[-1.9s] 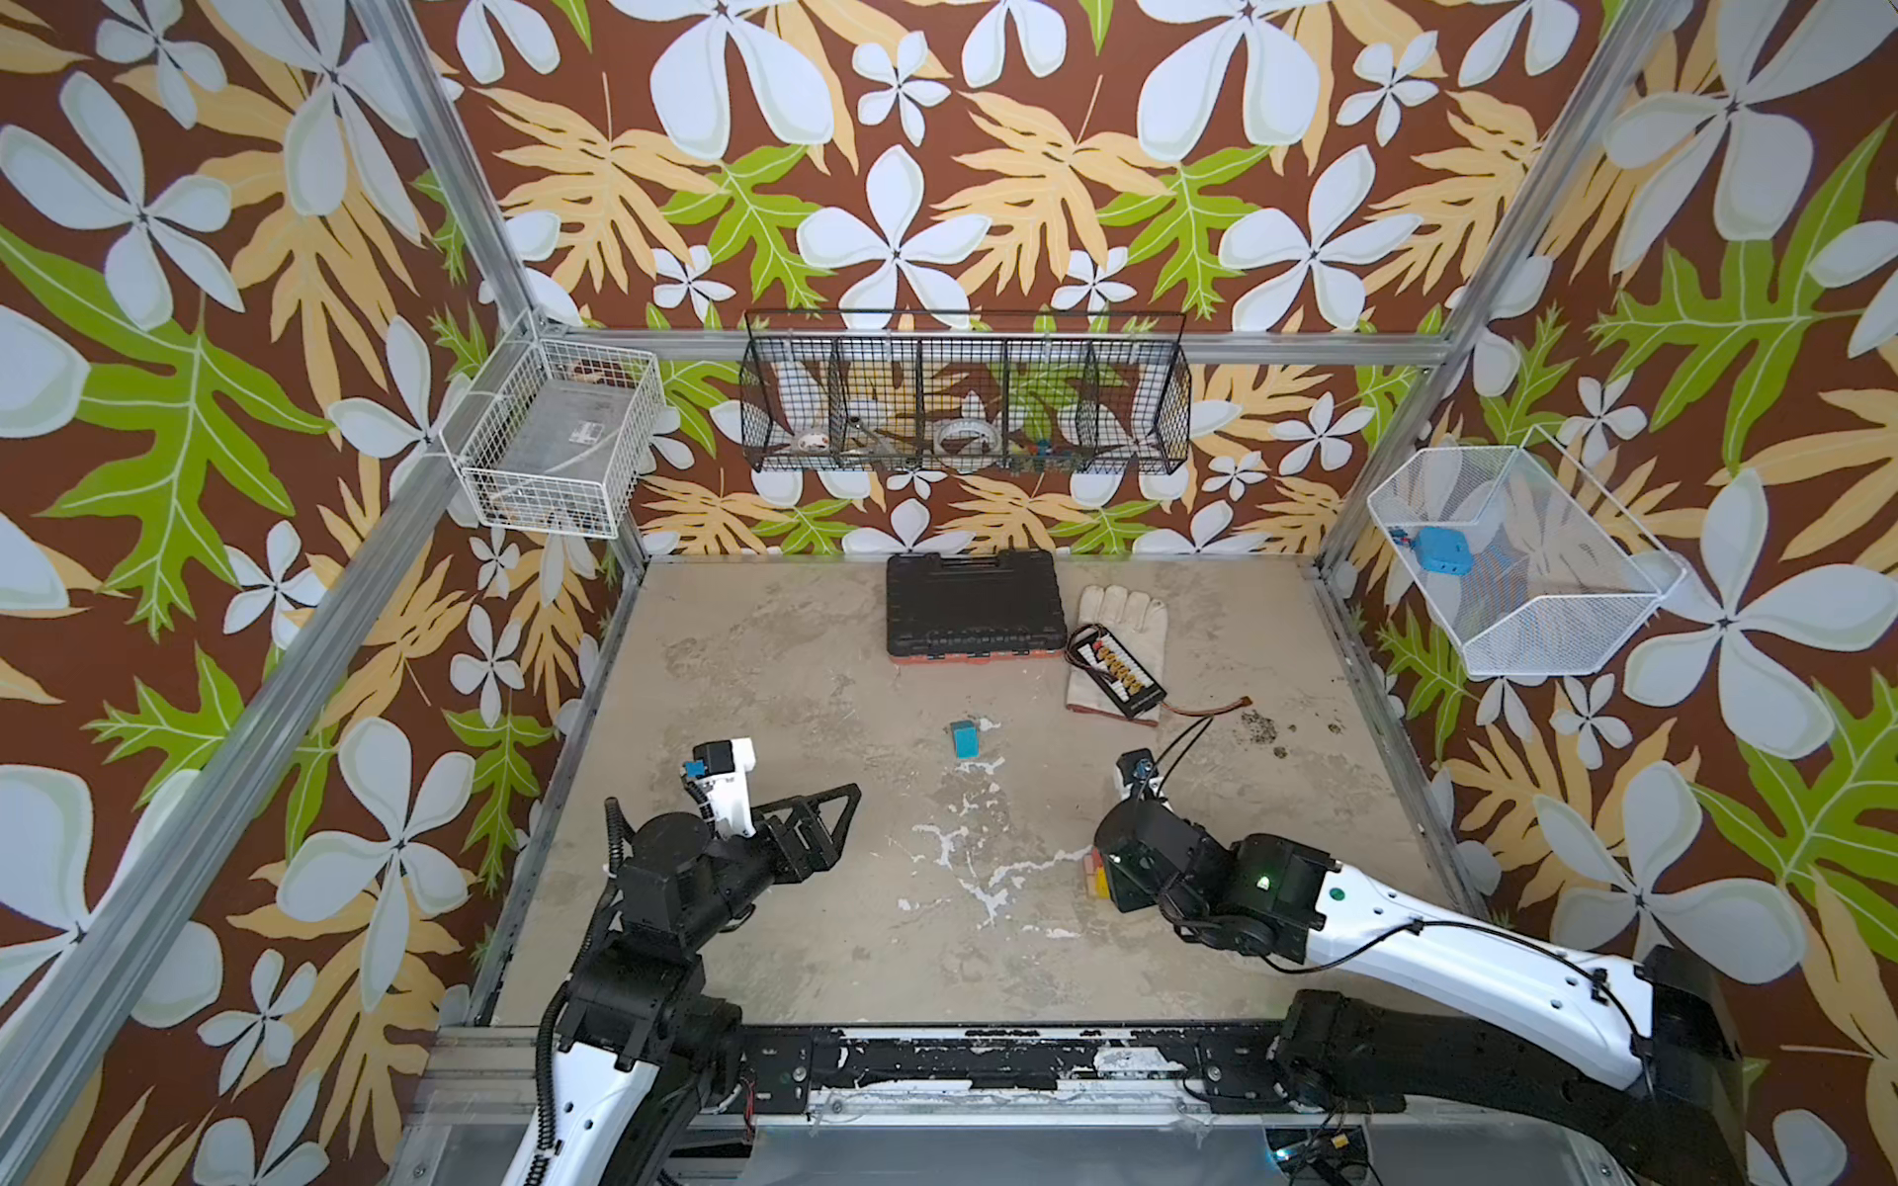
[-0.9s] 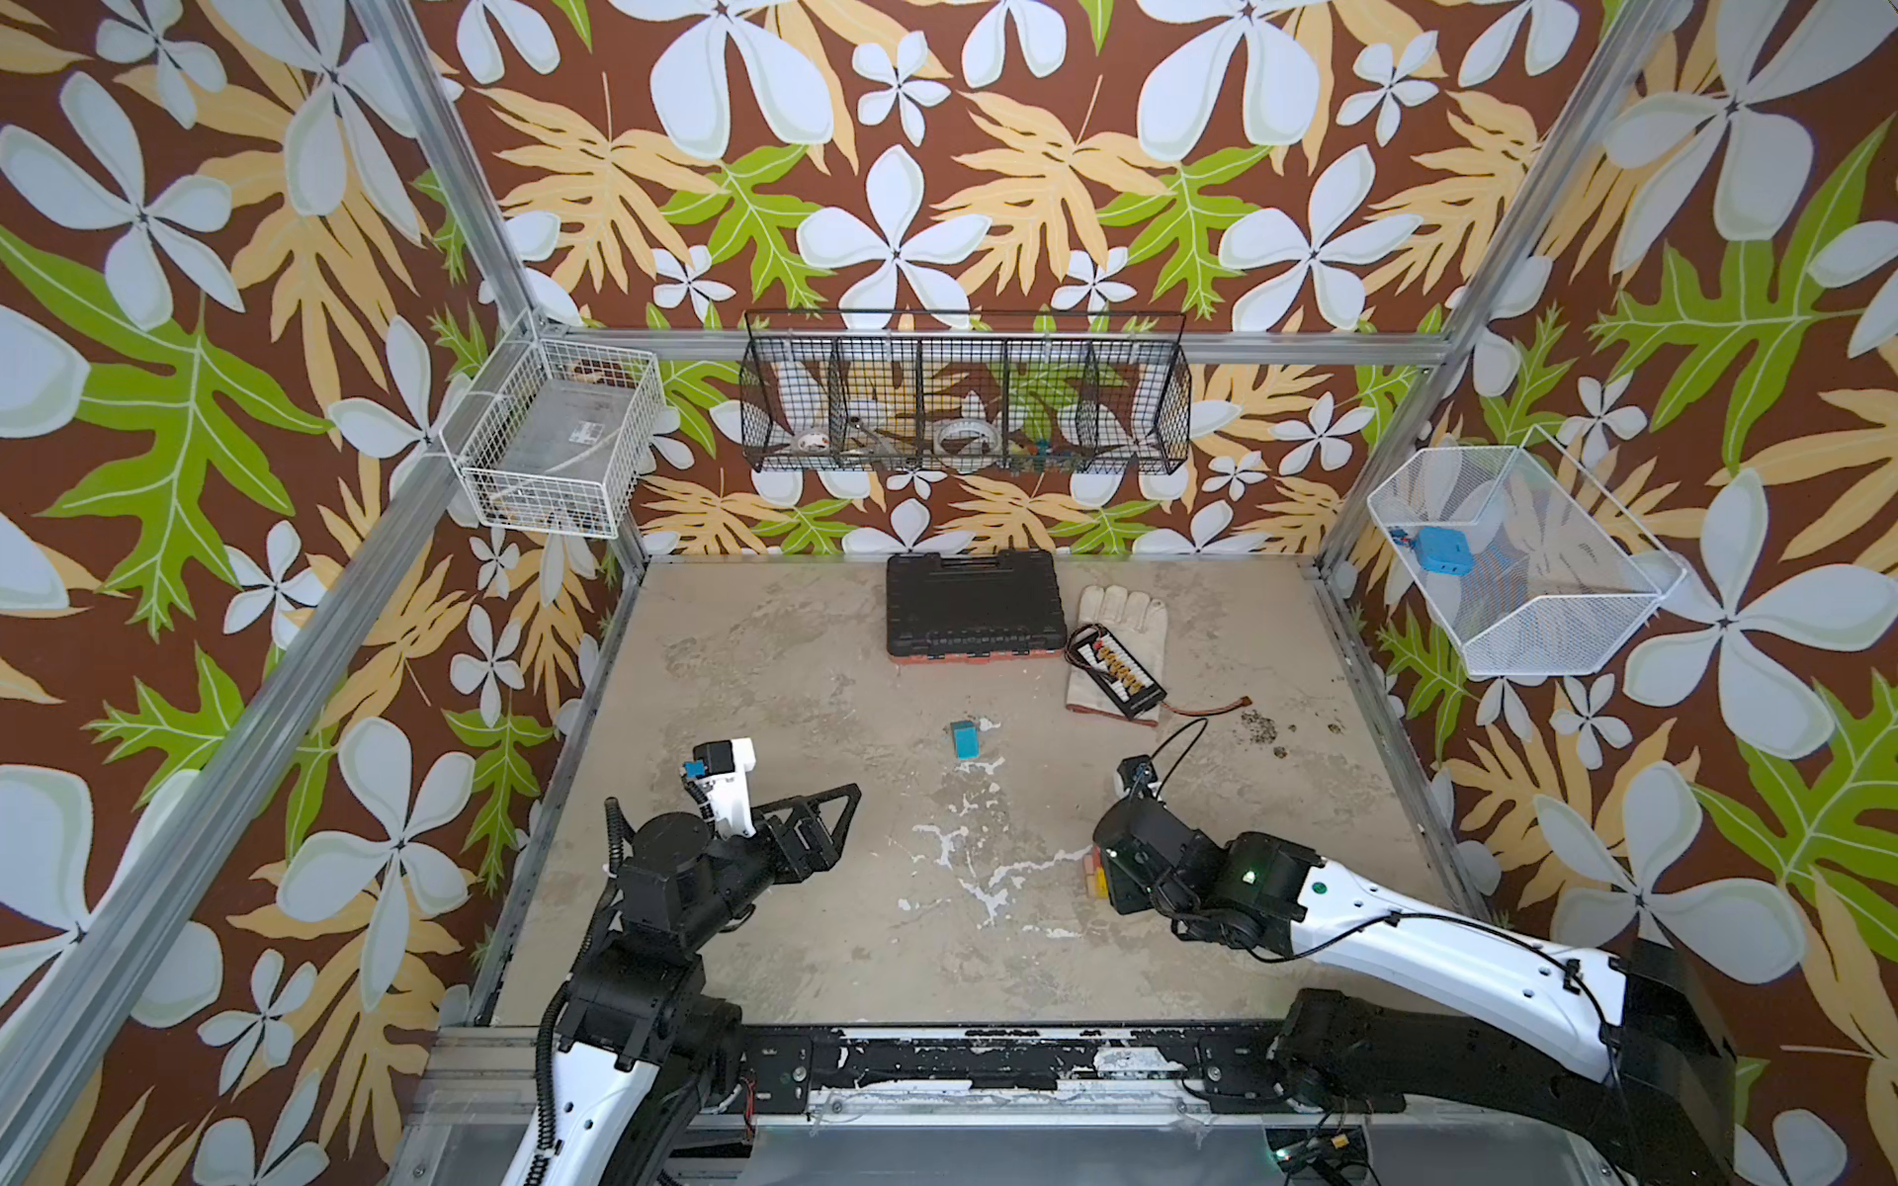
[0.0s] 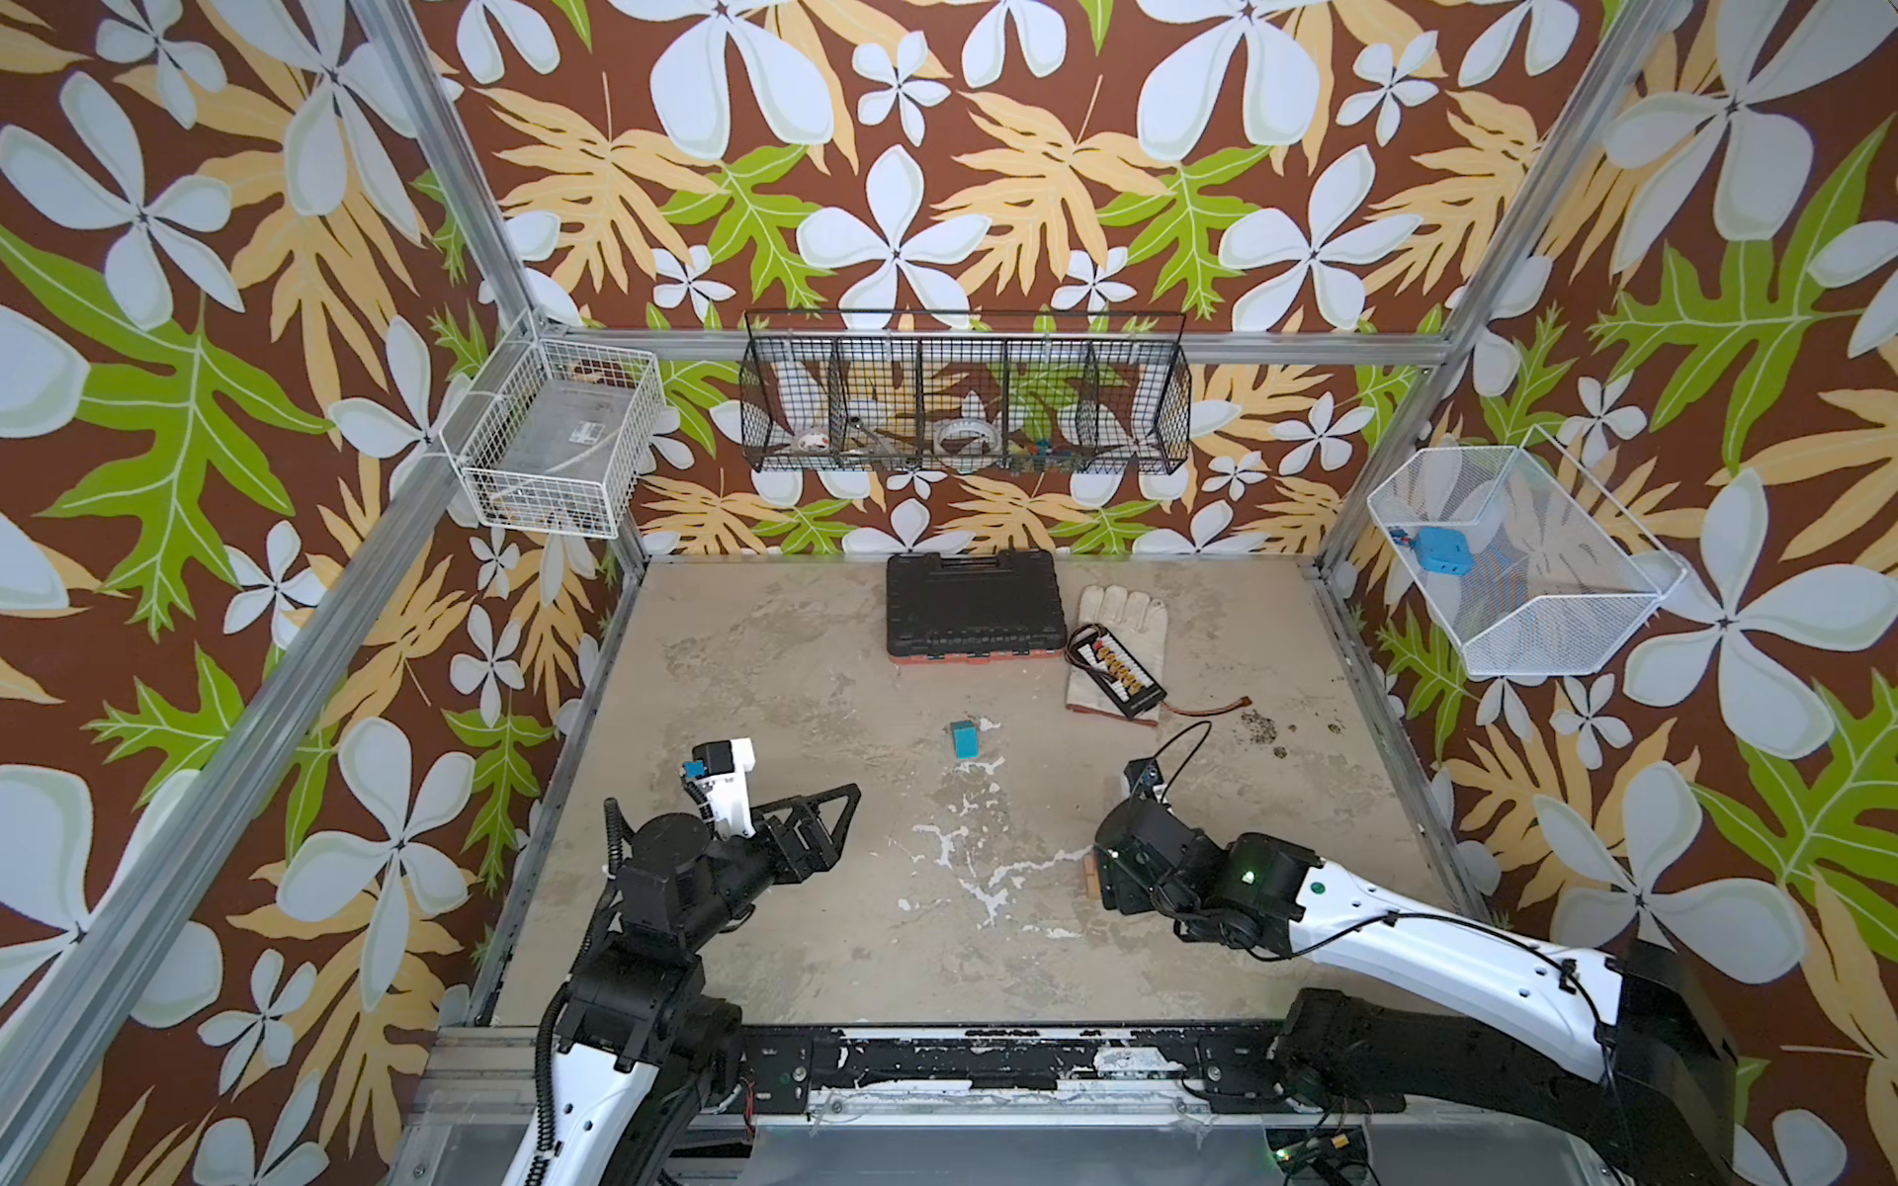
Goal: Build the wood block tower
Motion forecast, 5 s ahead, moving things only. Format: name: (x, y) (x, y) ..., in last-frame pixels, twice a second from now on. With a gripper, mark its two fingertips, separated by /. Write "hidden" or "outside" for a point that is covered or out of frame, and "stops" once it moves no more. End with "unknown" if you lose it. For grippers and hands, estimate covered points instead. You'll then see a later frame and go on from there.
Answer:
robot's left gripper: (806, 801)/(858, 791) (807, 801)/(858, 791) (807, 801)/(858, 791) (807, 801)/(858, 791) (807, 801)/(859, 791) (807, 801)/(859, 791) (807, 801)/(858, 791) (807, 801)/(858, 791) (793, 791)/(848, 782) (791, 793)/(846, 783) (782, 750)/(843, 746)
robot's right gripper: (1101, 862)/(1162, 852) (1098, 850)/(1162, 841) (1024, 770)/(1091, 759) (942, 738)/(996, 725) (930, 740)/(976, 729) (940, 733)/(975, 724) (942, 757)/(959, 750) (944, 863)/(959, 851) (944, 889)/(962, 872) (942, 898)/(969, 871) (955, 909)/(988, 876)

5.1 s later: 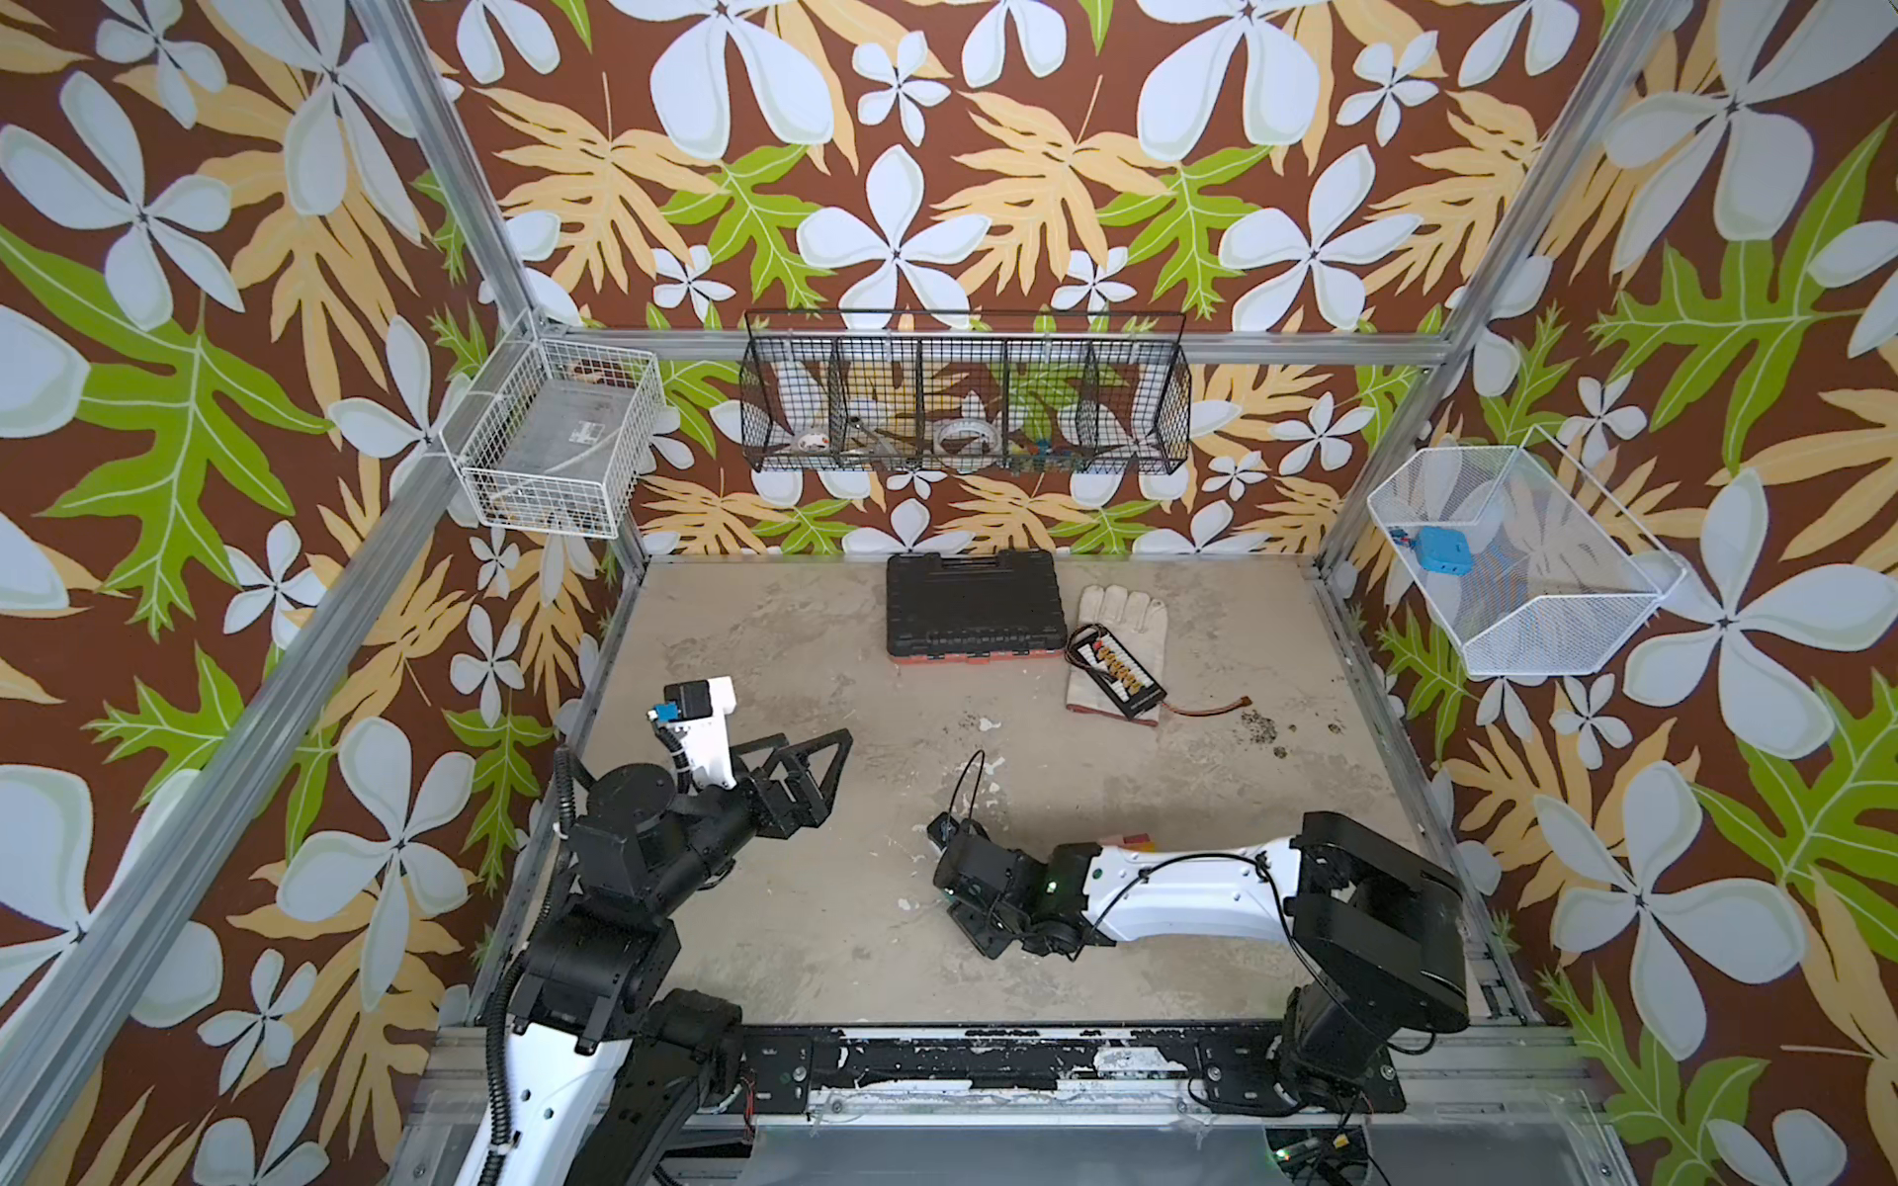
robot's left gripper: (789, 739)/(850, 736) (824, 763)/(876, 760) (836, 805)/(881, 795) (822, 811)/(870, 796) (836, 827)/(881, 815) (891, 852)/(941, 856) (920, 840)/(978, 856) (938, 850)/(992, 873) (956, 864)/(994, 884) (954, 861)/(981, 876) (958, 863)/(979, 875)
robot's right gripper: (962, 915)/(995, 882) (969, 891)/(1003, 865) (979, 875)/(1015, 852) (964, 857)/(1000, 837) (963, 845)/(1003, 825) (990, 841)/(1037, 816) (1081, 837)/(1141, 815) stops

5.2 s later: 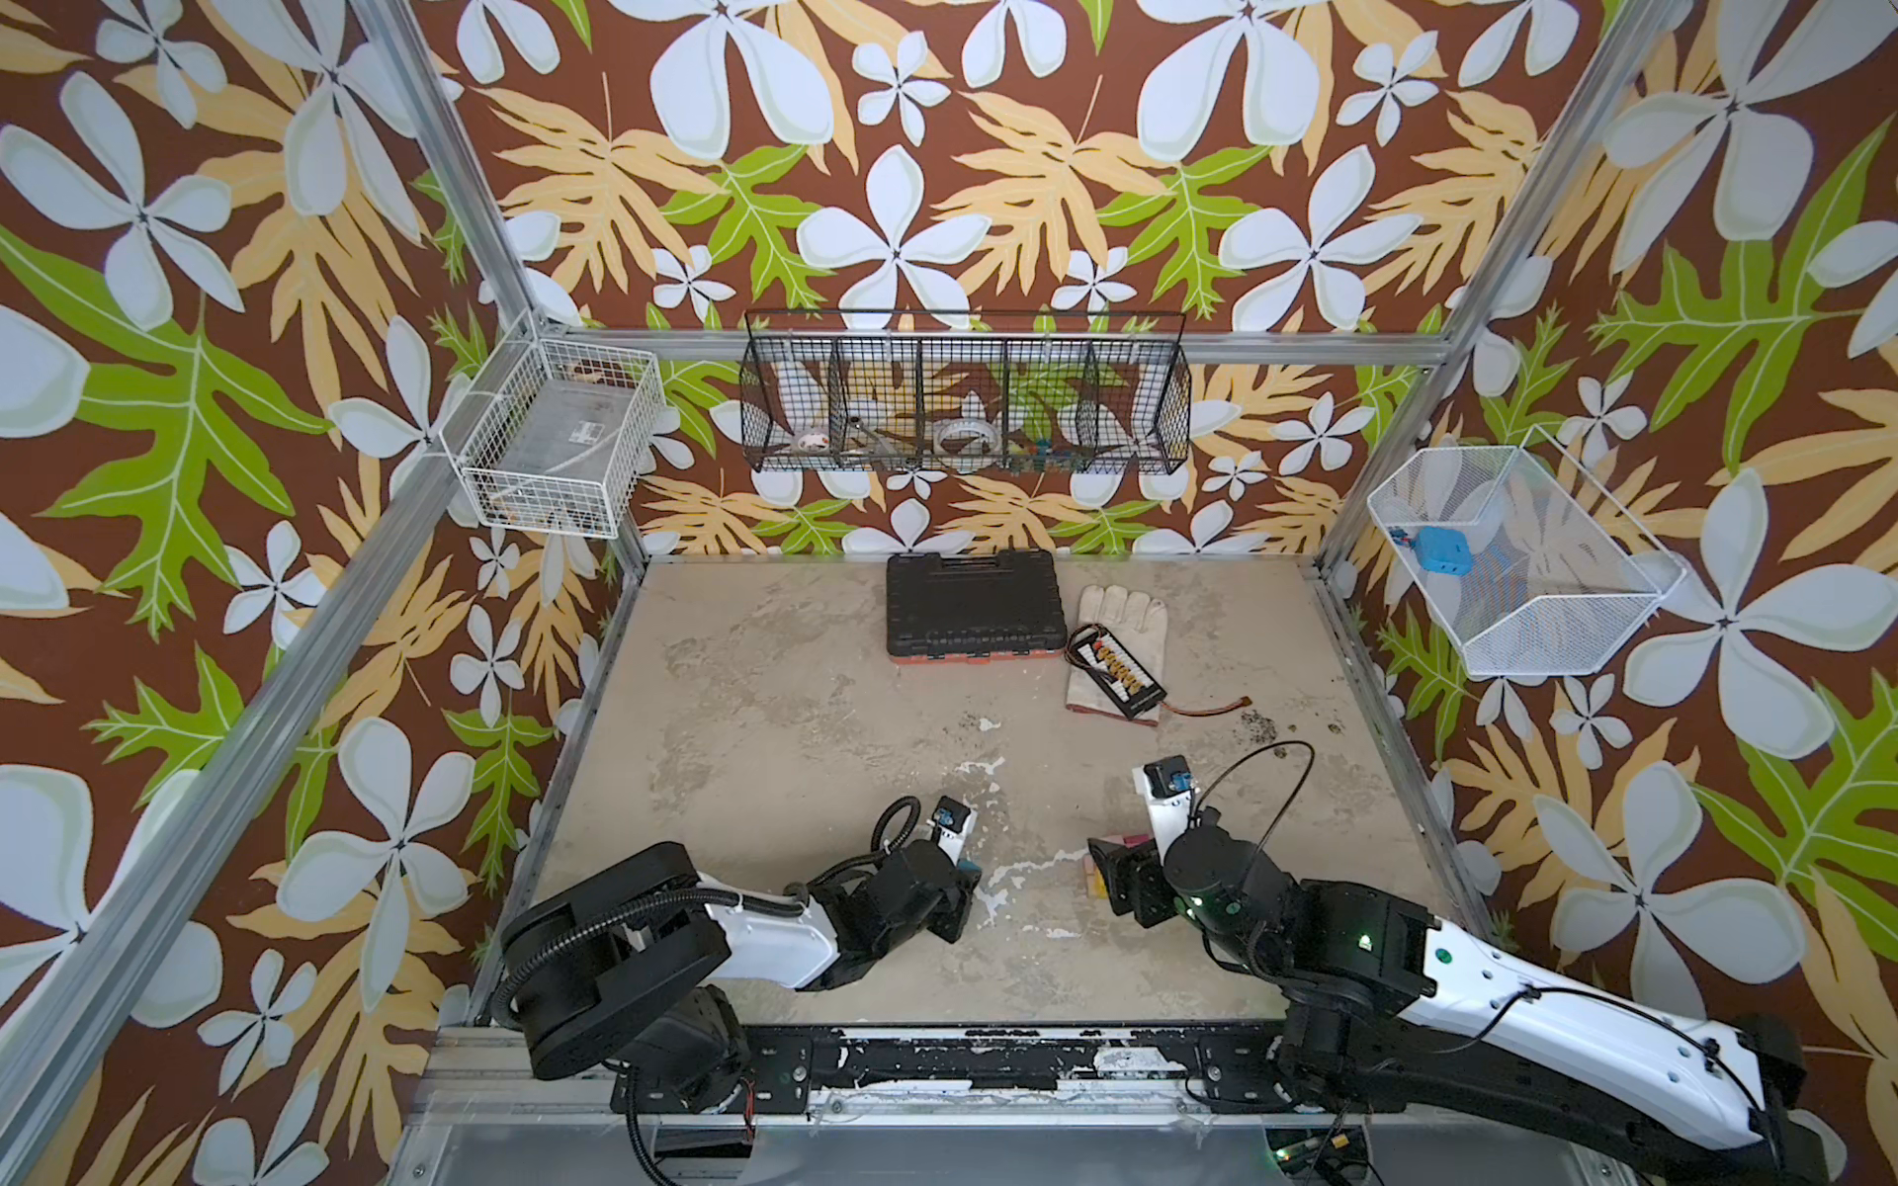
teal wood block: hidden hidden (1049, 770) (1105, 805) (1137, 822) hidden hidden hidden hidden hidden hidden
robot's left gripper: (957, 864)/(978, 876) (995, 813)/(1017, 827) (1054, 758)/(1074, 779) (1112, 794)/(1125, 820) (1149, 810)/(1160, 836) (1151, 827)/(1163, 853) stops
robot's right gripper: (1089, 844)/(1148, 822) (1139, 801)/(1191, 798) (1152, 791)/(1198, 793) (1196, 776)/(1233, 787) (1189, 787)/(1226, 796) stops

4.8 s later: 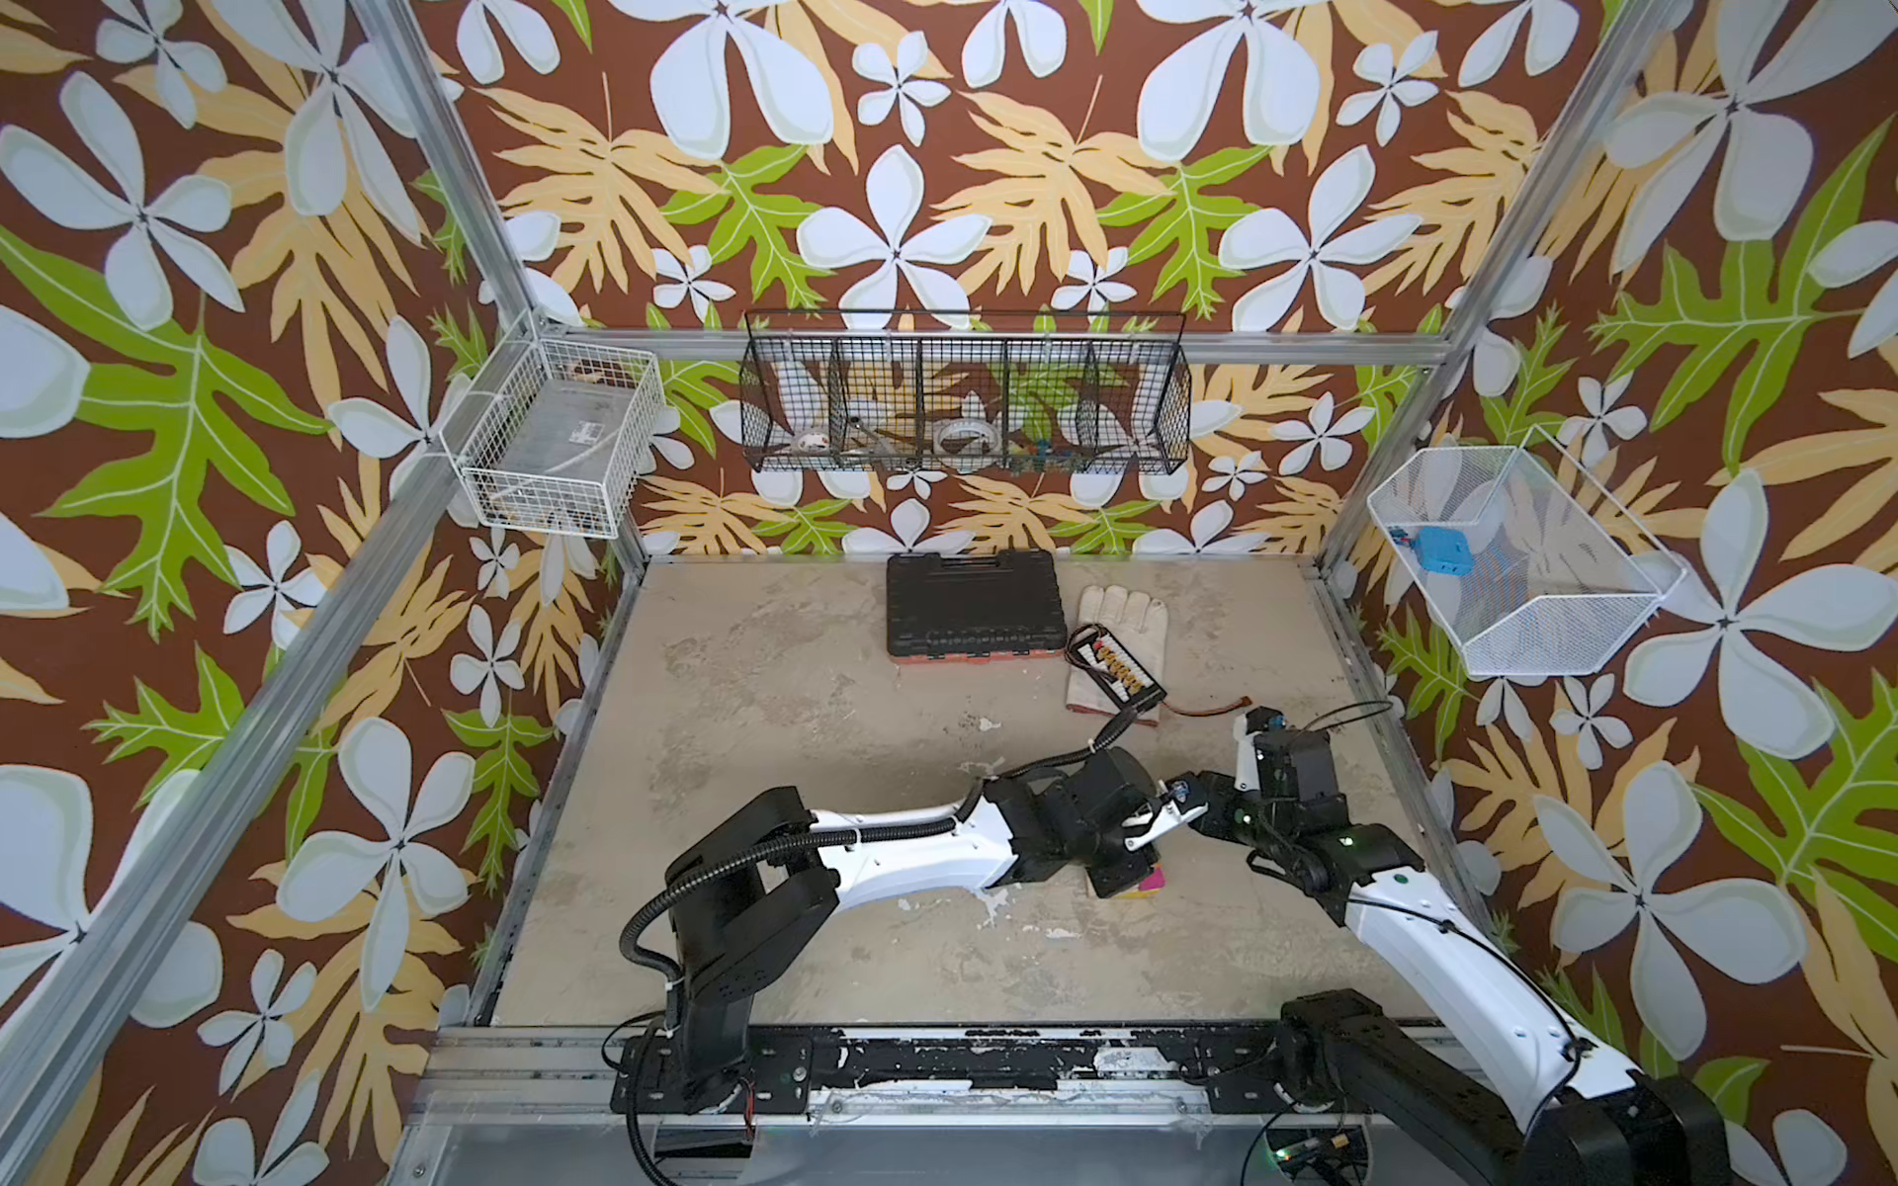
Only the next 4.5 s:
robot's left gripper: (1144, 833)/(1156, 858) (1141, 833)/(1154, 861) (1142, 833)/(1155, 862) (1147, 836)/(1161, 864) (1143, 833)/(1157, 863) (1135, 830)/(1152, 866) (1098, 749)/(1151, 834) (742, 735)/(829, 729) (683, 770)/(765, 750) (682, 731)/(759, 711)
robot's right gripper: (1182, 789)/(1218, 798) (1182, 790)/(1217, 799) (1181, 790)/(1216, 800) (1180, 791)/(1215, 800) (1180, 791)/(1215, 800) (1180, 791)/(1214, 800) (1170, 749)/(1231, 765) (1209, 710)/(1284, 734) (1231, 737)/(1312, 754) (1226, 721)/(1303, 734)

